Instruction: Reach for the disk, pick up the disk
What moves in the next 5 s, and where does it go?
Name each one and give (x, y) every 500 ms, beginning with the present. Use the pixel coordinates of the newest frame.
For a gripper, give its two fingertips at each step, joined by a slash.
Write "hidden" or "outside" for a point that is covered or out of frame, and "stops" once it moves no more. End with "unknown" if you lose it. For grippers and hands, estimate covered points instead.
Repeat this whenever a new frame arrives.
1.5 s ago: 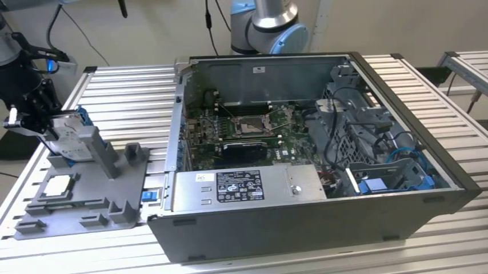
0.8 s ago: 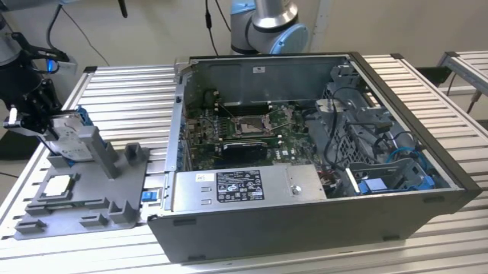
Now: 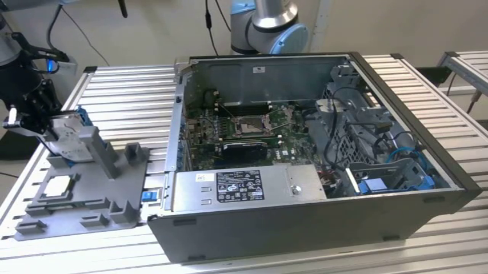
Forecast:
hard disk in blue caddy: (74, 138) (74, 138) (74, 138) (74, 138) (74, 138) (73, 137) (73, 136) (72, 135) (70, 132) (69, 130) (67, 128)
gripper: (59, 140)/(59, 140) (59, 140)/(59, 140) (59, 140)/(59, 140) (59, 139)/(59, 139) (59, 139)/(59, 139) (59, 139)/(59, 139) (59, 139)/(59, 139) (57, 137)/(57, 137) (55, 134)/(55, 134) (54, 132)/(54, 132) (52, 130)/(52, 130)

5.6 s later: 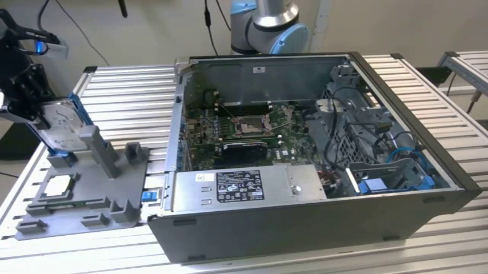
hard disk in blue caddy: (66, 126) (64, 124) (63, 122) (62, 120) (60, 118) (58, 116) (57, 114) (56, 112) (54, 110) (53, 108) (52, 107)
gripper: (51, 128)/(51, 128) (50, 127)/(50, 127) (48, 125)/(48, 125) (47, 123)/(47, 123) (45, 121)/(45, 121) (44, 119)/(44, 119) (42, 117)/(42, 117) (40, 115)/(40, 115) (39, 113)/(39, 113) (37, 111)/(37, 111) (36, 110)/(36, 110)

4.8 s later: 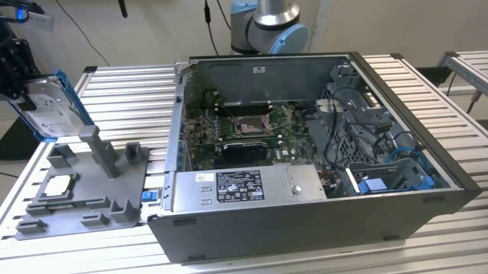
hard disk in blue caddy: (52, 107) (51, 106) (51, 104) (50, 103) (49, 102) (48, 101) (47, 99) (45, 96) (43, 93) (41, 90) (37, 84)
gripper: (37, 110)/(37, 110) (36, 109)/(36, 109) (34, 107)/(34, 107) (33, 106)/(33, 106) (33, 105)/(33, 105) (32, 104)/(32, 104) (31, 103)/(31, 103) (30, 102)/(30, 102) (27, 98)/(27, 98) (24, 93)/(24, 93) (20, 88)/(20, 88)

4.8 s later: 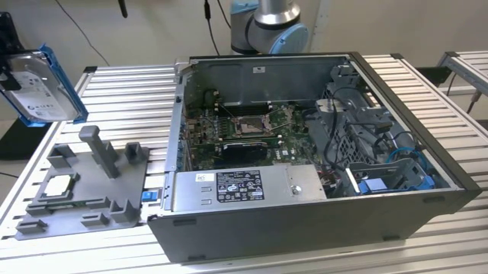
hard disk in blue caddy: (39, 87) (35, 81) (31, 74) (26, 66) (21, 58) (16, 49) (11, 41) (8, 34) (5, 27) (4, 20) (2, 13)
gripper: (21, 90)/(21, 90) (16, 84)/(16, 84) (11, 78)/(11, 78) (5, 70)/(5, 70) outside outside outside outside outside outside outside

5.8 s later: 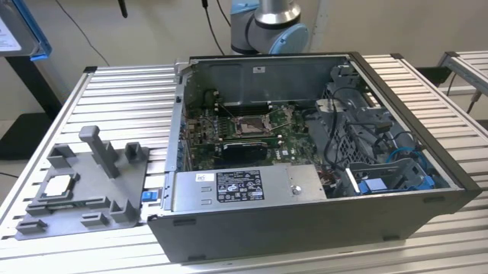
hard disk in blue caddy: (0, 2) (0, 0) (0, 0) (0, 0) (0, 0) (0, 0) (0, 0) (2, 0) (11, 0) (26, 0) (44, 0)

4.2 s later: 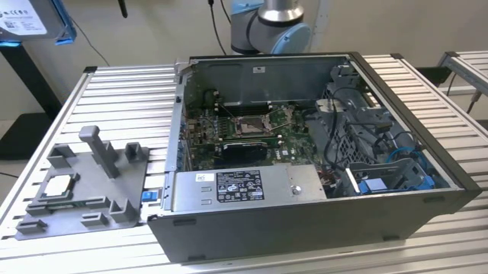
hard disk in blue caddy: (15, 0) (33, 0) (51, 0) (67, 0) (84, 0) (101, 0) (119, 0) (134, 1) (149, 3) (164, 5) (179, 7)
gripper: outside outside outside outside outside outside outside (119, 1)/(119, 1) (136, 3)/(136, 3) (151, 5)/(151, 5) (165, 7)/(165, 7)

